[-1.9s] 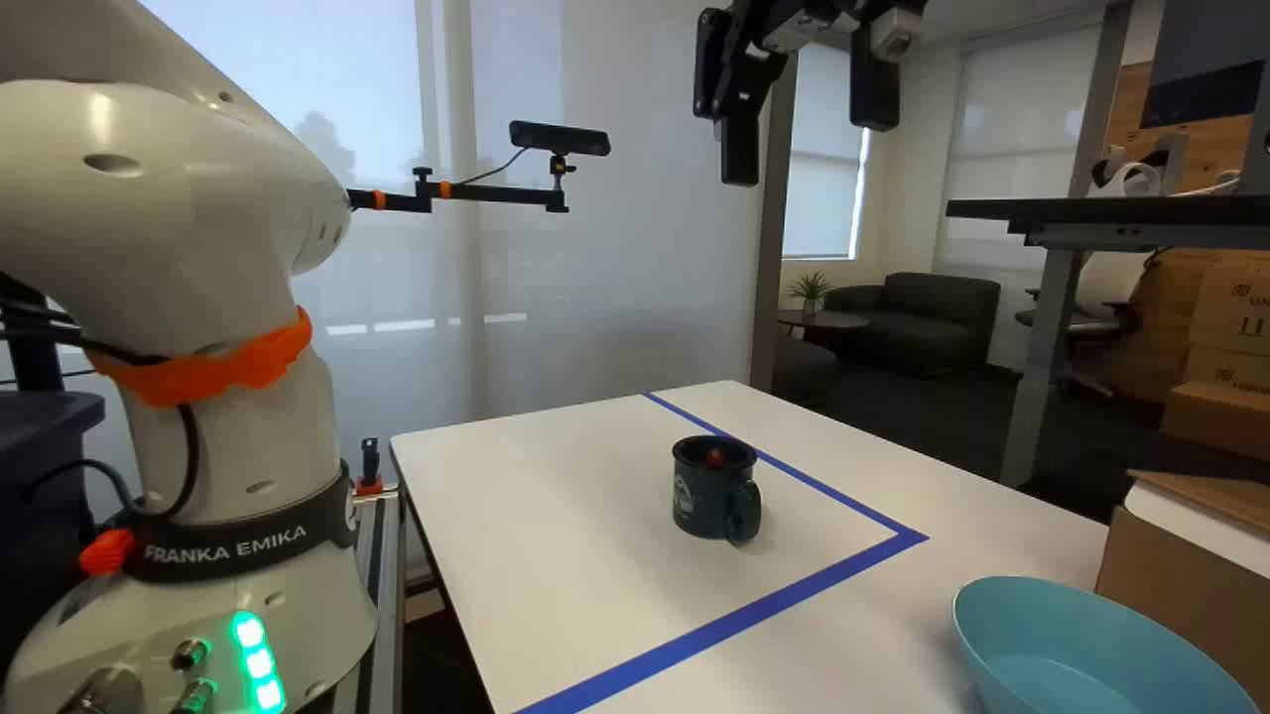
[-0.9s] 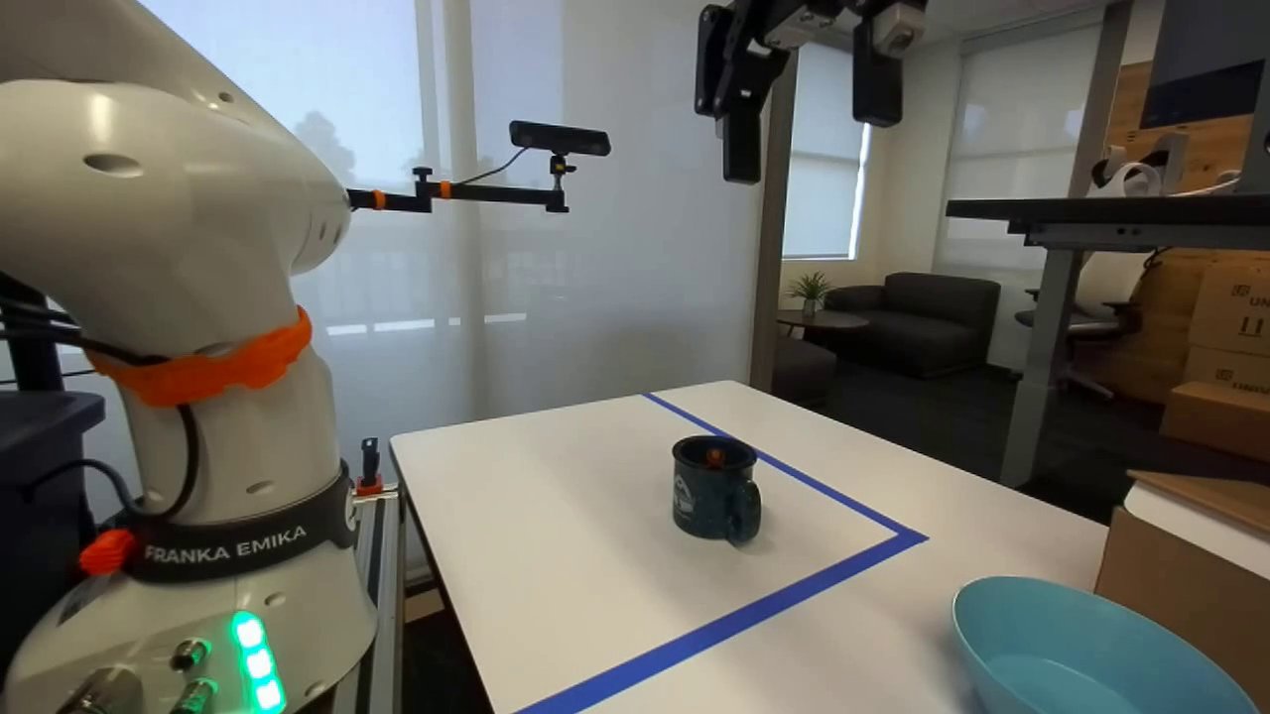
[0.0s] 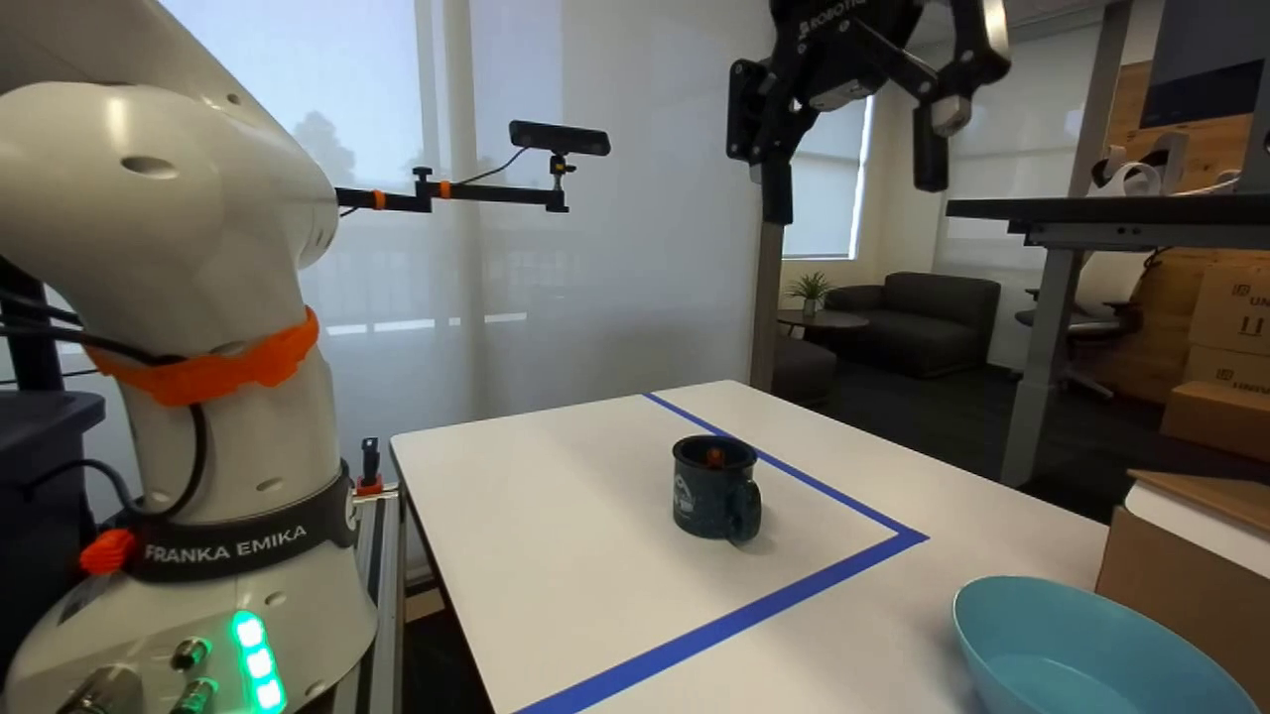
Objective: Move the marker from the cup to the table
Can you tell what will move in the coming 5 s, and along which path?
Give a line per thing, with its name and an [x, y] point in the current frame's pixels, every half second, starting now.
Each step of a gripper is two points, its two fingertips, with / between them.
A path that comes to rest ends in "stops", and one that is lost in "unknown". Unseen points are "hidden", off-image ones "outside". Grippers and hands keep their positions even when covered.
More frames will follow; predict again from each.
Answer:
gripper: [935, 188]/[789, 223] [956, 271]/[818, 285] [922, 303]/[803, 310] [915, 317]/[799, 321] [890, 337]/[788, 341] [841, 370]/[760, 368] [794, 402]/[724, 393] [766, 407]/[699, 391] [762, 413]/[695, 394] [754, 436]/[687, 414] [735, 444]/[697, 431]

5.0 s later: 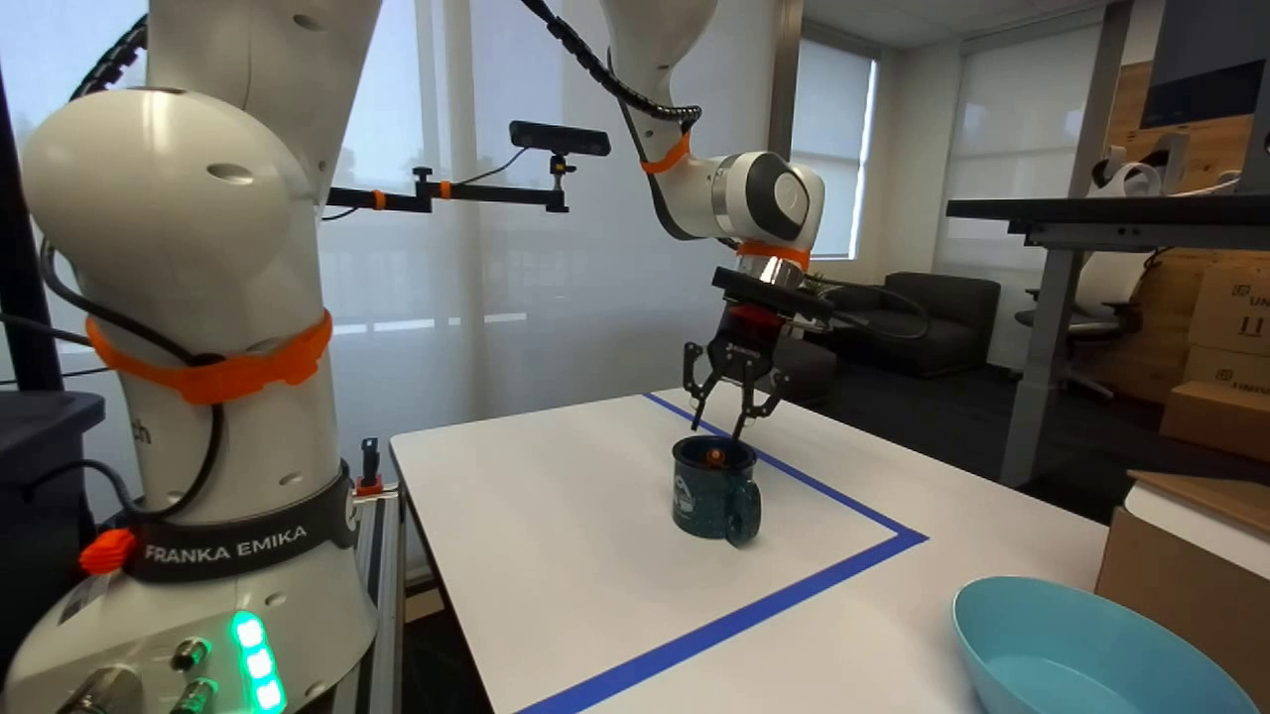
marker with orange cap: [712, 484] [712, 484] [711, 484] [709, 484] [708, 484] [710, 473] [712, 454] [716, 430] [723, 392] [763, 412] [835, 466]
gripper: [735, 444]/[697, 431] [723, 450]/[702, 443] [725, 458]/[696, 447] [726, 462]/[695, 449] [725, 468]/[694, 455] [717, 469]/[702, 463] [721, 456]/[706, 451] [732, 414]/[717, 410] [737, 370]/[721, 367] [762, 379]/[743, 378] [848, 447]/[825, 447]

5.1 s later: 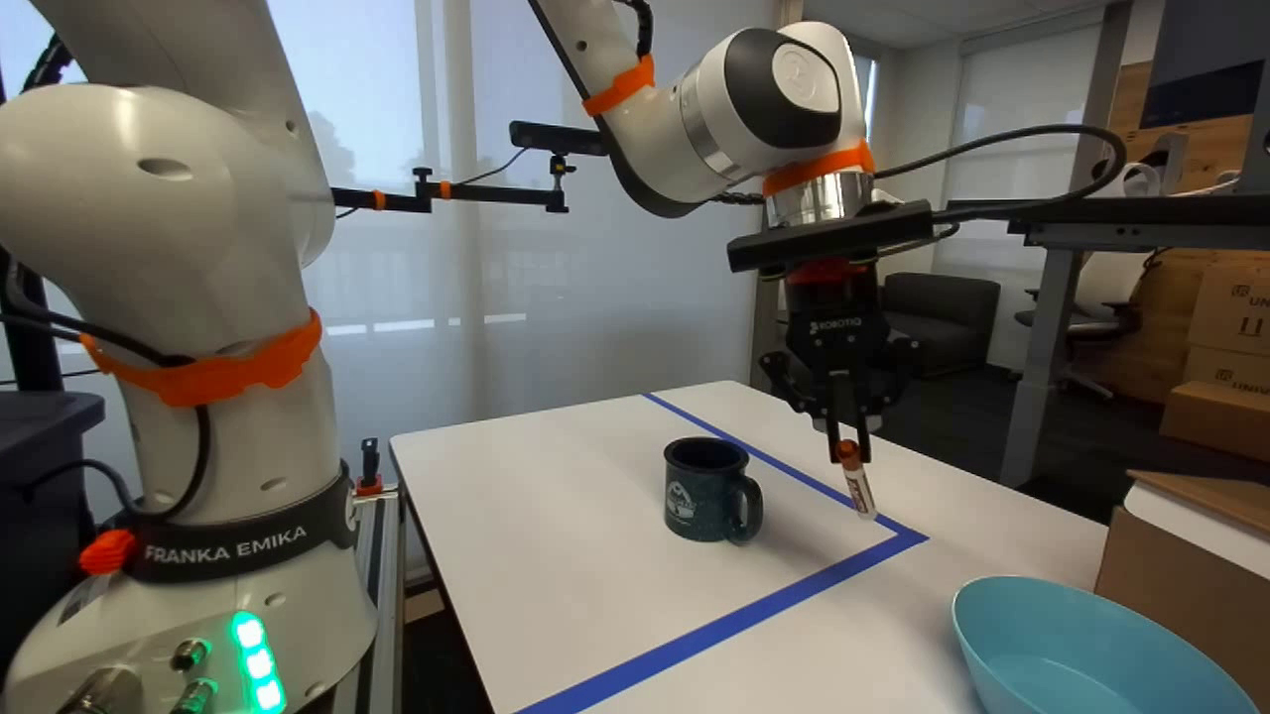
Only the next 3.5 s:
marker with orange cap: [857, 480] [875, 491] [849, 508] [816, 520] [800, 529] stops
dark green mug: [710, 490] [710, 490] [710, 490] [706, 488] [696, 486] [685, 484] stops
gripper: [866, 459]/[843, 460] [882, 477]/[861, 478] [856, 500]/[837, 500] [810, 520]/[794, 519] [809, 530]/[769, 524] [812, 514]/[738, 494] [799, 452]/[723, 432] [802, 411]/[725, 397]

